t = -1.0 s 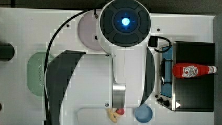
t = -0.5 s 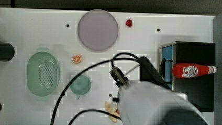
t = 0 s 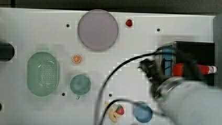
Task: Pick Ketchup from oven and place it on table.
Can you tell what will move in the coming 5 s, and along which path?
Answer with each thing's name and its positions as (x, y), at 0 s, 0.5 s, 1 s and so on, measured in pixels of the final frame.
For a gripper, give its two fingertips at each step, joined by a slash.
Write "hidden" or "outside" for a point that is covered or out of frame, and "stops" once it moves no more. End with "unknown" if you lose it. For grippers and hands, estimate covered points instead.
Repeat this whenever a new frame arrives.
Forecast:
red ketchup bottle: (193, 70) (193, 70) (193, 70) (193, 70) hidden hidden hidden (183, 35) (163, 43) (143, 51) (125, 58)
gripper: (157, 93)/(145, 68) (187, 82)/(183, 61) (198, 80)/(196, 61) (195, 75)/(196, 57) (187, 77)/(188, 62) (188, 76)/(189, 63) (202, 70)/(200, 56) (165, 51)/(157, 33) (99, 58)/(88, 47) (109, 69)/(100, 59) (122, 76)/(115, 66)

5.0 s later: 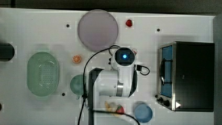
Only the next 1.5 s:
gripper: (121, 76)/(114, 67) (120, 77)/(113, 68) (119, 78)/(110, 67) (123, 63)/(112, 48)

